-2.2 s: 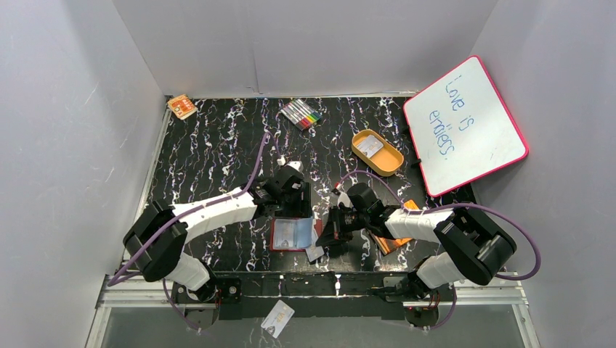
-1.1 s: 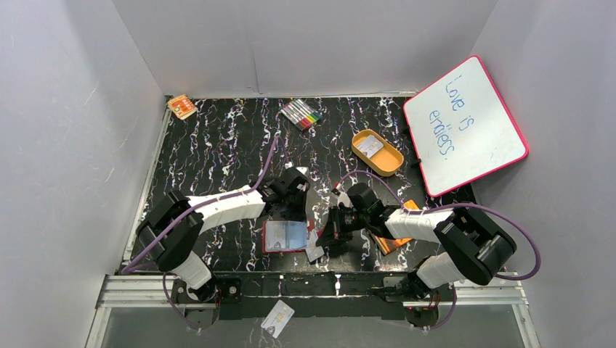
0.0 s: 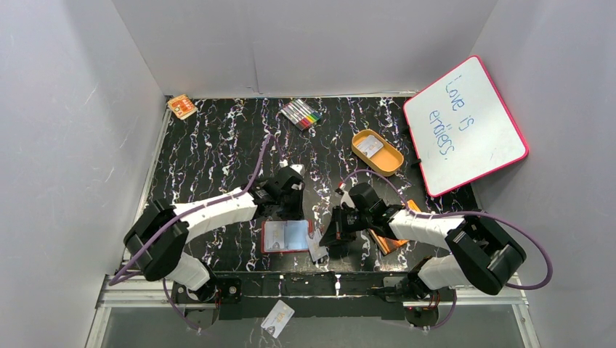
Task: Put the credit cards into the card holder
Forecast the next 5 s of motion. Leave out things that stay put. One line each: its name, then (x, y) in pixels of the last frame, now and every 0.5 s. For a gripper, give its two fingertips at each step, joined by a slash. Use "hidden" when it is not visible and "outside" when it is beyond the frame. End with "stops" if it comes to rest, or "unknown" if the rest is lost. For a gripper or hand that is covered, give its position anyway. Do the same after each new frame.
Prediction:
silver credit card: (317, 246) (317, 245) (317, 244) (317, 246) (314, 247) (313, 246) (317, 243) (315, 237) stops
robot's left gripper: (302, 217)/(303, 217) (294, 222)/(295, 222) (288, 230)/(290, 230) (289, 230)/(290, 230) (289, 230)/(291, 230) (285, 229)/(298, 230) (289, 227)/(297, 228) stops
robot's right gripper: (320, 243)/(320, 243) (319, 242)/(319, 242) (320, 241)/(320, 241) (321, 242)/(321, 242) (320, 245)/(320, 245) (316, 244)/(316, 244) (317, 244)/(317, 244) (322, 239)/(322, 239) (317, 231)/(317, 231) stops

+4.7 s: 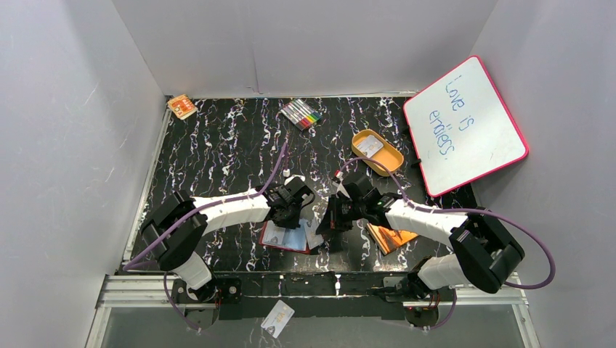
red card holder: (287, 235) (287, 235) (287, 235) (287, 235) (287, 235) (287, 235) (287, 235) (287, 235) (287, 235) (294, 231) (299, 225)
silver credit card: (314, 235) (314, 235) (312, 236) (311, 238) (309, 240) (308, 241) (298, 232) (297, 233) (299, 233) (305, 236) (311, 232)
robot's left gripper: (292, 226)/(293, 226) (292, 226)/(293, 226) (292, 226)/(293, 226) (292, 226)/(293, 226) (287, 224)/(296, 226) (285, 211)/(303, 213) (273, 218)/(292, 219) (262, 223)/(278, 222) (260, 236)/(274, 233) (276, 237)/(279, 236) (272, 224)/(281, 222)
robot's right gripper: (317, 232)/(317, 232) (318, 232)/(318, 232) (318, 233)/(318, 233) (315, 235)/(315, 235) (311, 237)/(311, 237) (307, 234)/(307, 234) (300, 230)/(300, 230) (300, 230)/(300, 230) (303, 233)/(303, 233) (311, 233)/(311, 233) (317, 224)/(317, 224)

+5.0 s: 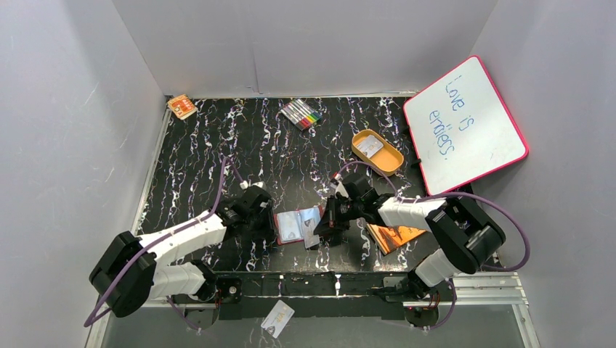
silver credit card: (311, 233) (308, 215) (308, 219) (308, 221) (307, 221) (307, 222) stops
robot's left gripper: (271, 233)/(278, 232) (274, 222)/(283, 220) (268, 229)/(276, 227) (268, 230)/(276, 228) (269, 229)/(277, 228) stops
robot's right gripper: (315, 232)/(315, 232) (313, 213)/(313, 213) (312, 220)/(312, 220) (311, 220)/(311, 220) (310, 220)/(310, 220) (311, 222)/(311, 222) stops

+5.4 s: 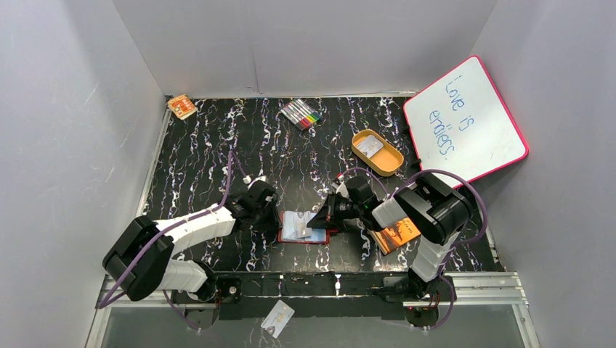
robot's left gripper: (276, 227)/(282, 226) (279, 229)/(285, 227) (280, 230)/(285, 228) (281, 230)/(285, 229) (282, 231)/(284, 230) (277, 233)/(280, 232) (264, 229)/(280, 226) (252, 222)/(272, 218) (252, 224)/(271, 219) (250, 229)/(269, 223) (250, 229)/(268, 224)
robot's right gripper: (308, 224)/(308, 224) (306, 226)/(306, 226) (304, 226)/(307, 229) (299, 223)/(306, 227) (295, 225)/(303, 229) (293, 225)/(305, 228) (294, 214)/(316, 217) (360, 156)/(379, 164) (373, 150)/(384, 161) (371, 148)/(380, 158) (371, 149)/(377, 157)

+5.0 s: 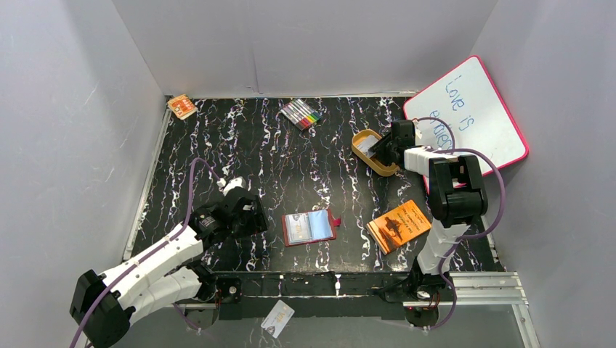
silver credit card: (370, 146) (370, 146) (370, 145) (372, 139) (377, 126) (357, 136) (349, 154) (351, 208) (355, 221) stops
robot's left gripper: (250, 229)/(268, 224) (250, 229)/(268, 223) (250, 229)/(268, 223) (250, 229)/(268, 223) (249, 225)/(267, 219) (254, 205)/(272, 200) (261, 207)/(280, 202) (293, 222)/(315, 221) (309, 219)/(330, 220) (311, 221)/(329, 222) (314, 223)/(322, 223)
robot's right gripper: (371, 150)/(377, 156) (374, 151)/(376, 153) (376, 149)/(376, 149) (376, 147)/(376, 147) (381, 128)/(381, 128) (360, 138)/(360, 138) (356, 150)/(356, 150) (354, 219)/(354, 219) (361, 218)/(361, 218) (362, 221)/(362, 221) (357, 222)/(357, 222)

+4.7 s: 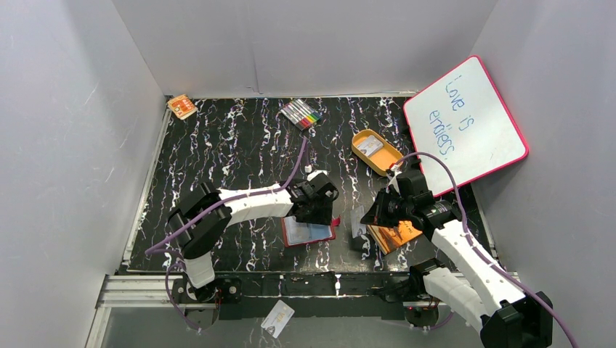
red card holder: (308, 228) (306, 228) (296, 230) stops
silver credit card: (296, 230) (295, 230) (285, 229) stops
silver credit card: (358, 222) (352, 223) (345, 228) (332, 233) (326, 238) (323, 239) (325, 239) (327, 236) (325, 231) stops
robot's left gripper: (311, 221)/(328, 223) (314, 223)/(321, 224) (309, 228)/(319, 229) (298, 215)/(314, 215) (283, 227)/(297, 228) (293, 222)/(307, 224) (296, 226)/(307, 228) (298, 226)/(300, 226) stops
robot's right gripper: (362, 221)/(362, 221) (356, 222)/(356, 222) (348, 226)/(348, 226) (336, 232)/(336, 232) (326, 236)/(326, 236) (327, 236)/(327, 236) (329, 234)/(329, 234) (333, 232)/(333, 232) (328, 228)/(328, 228) stops

